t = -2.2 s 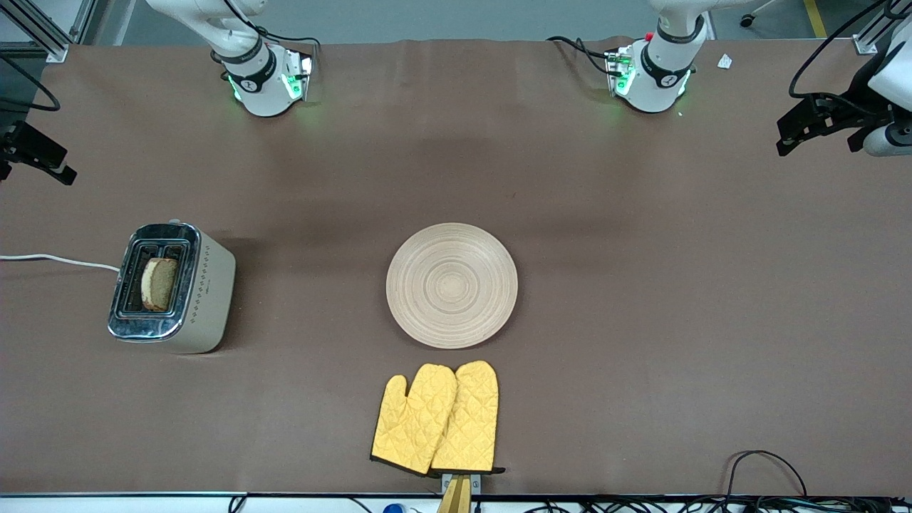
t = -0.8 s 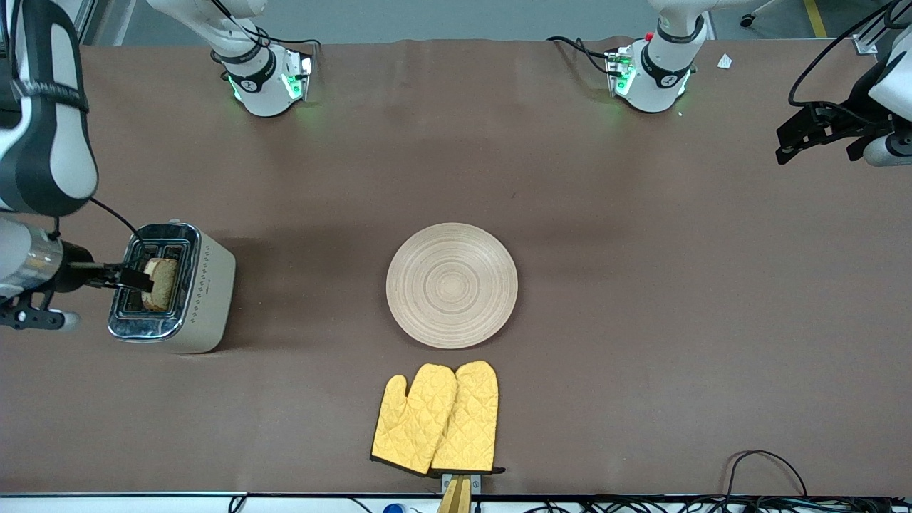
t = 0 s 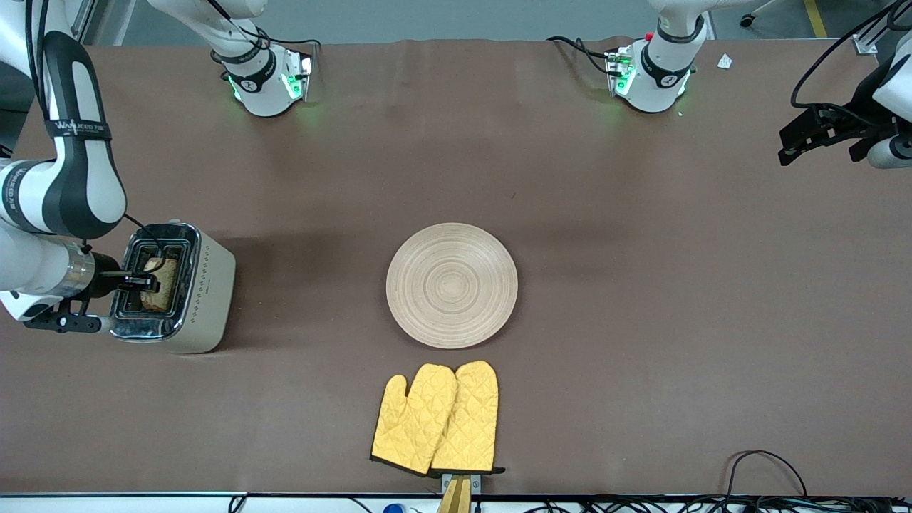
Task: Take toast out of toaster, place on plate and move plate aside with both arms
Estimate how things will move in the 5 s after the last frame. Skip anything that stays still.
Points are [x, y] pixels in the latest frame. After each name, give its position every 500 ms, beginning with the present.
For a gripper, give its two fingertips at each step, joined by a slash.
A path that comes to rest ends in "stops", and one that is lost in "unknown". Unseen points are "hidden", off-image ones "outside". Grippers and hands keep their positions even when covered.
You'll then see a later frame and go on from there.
slice of toast: [160, 284] [152, 277] [221, 268] [325, 267] [422, 278] [454, 280] [442, 283] [433, 286] stops
robot's left gripper: [783, 160]/[848, 157] [782, 162]/[846, 158] [746, 180]/[802, 181] [688, 213]/[733, 217] [641, 239]/[679, 244] [616, 259]/[646, 267] [581, 266]/[604, 276] [545, 273]/[559, 282] [518, 281]/[528, 289] [507, 286]/[514, 292] [503, 288]/[505, 289]
robot's right gripper: [143, 286]/[156, 287] [131, 275]/[134, 275] [165, 252]/[169, 252] [314, 258]/[318, 257] [417, 274]/[420, 274] [431, 282]/[440, 284] [342, 294]/[378, 300] [197, 293]/[240, 297] [88, 253]/[137, 255] [43, 217]/[98, 219] [14, 214]/[73, 216]

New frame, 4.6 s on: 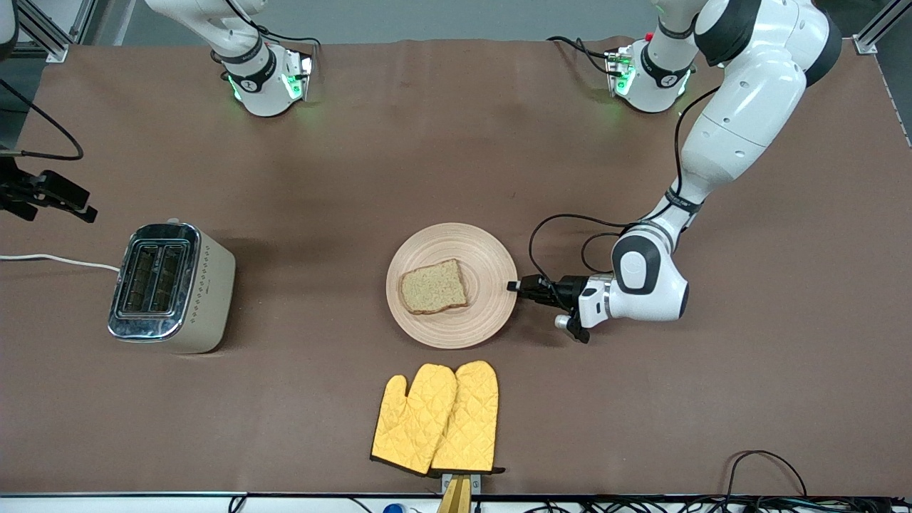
slice of toast: [433, 286] [432, 284] [440, 295] [492, 294] [559, 297] [619, 298] [632, 294] [640, 295] stops
round wooden plate: [452, 285] [450, 284] [458, 295] [513, 294] [580, 296] [640, 297] [653, 293] [661, 296] stops
robot's left gripper: [507, 286]/[513, 291] [503, 288]/[505, 290] [512, 297]/[513, 298] [568, 298]/[570, 300] [653, 303]/[654, 304] [698, 297]/[699, 298] [710, 294]/[710, 295] [723, 301]/[727, 306] [733, 318]/[748, 326] [718, 312]/[746, 314] [673, 280]/[720, 277]
robot's right gripper: [36, 215]/[92, 217] [12, 213]/[72, 215] [13, 211]/[73, 213] [19, 210]/[78, 211] [13, 209]/[73, 211] [12, 209]/[72, 211] [12, 209]/[72, 211] [5, 207]/[66, 209] outside/[56, 210] stops

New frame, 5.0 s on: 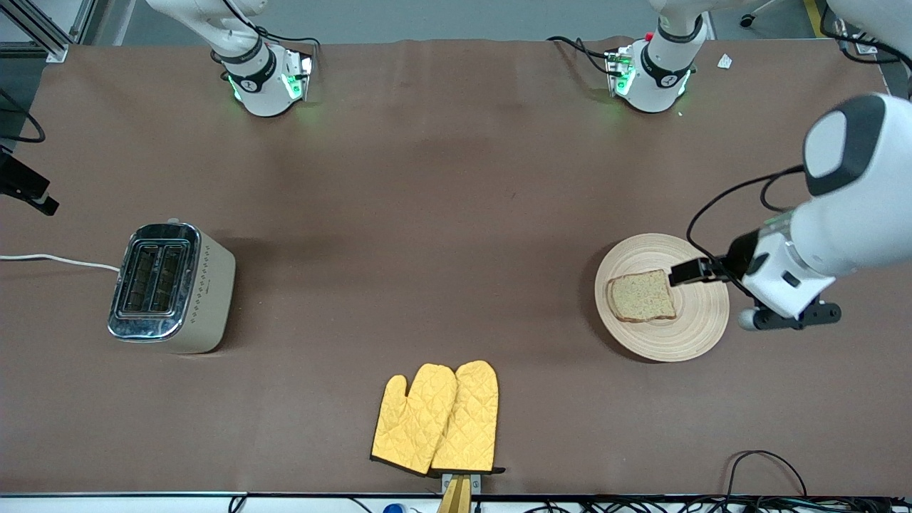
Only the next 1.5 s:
robot's left gripper: [673, 281]/[720, 277] [691, 237]/[749, 233] [733, 178]/[799, 179] [757, 139]/[824, 143]

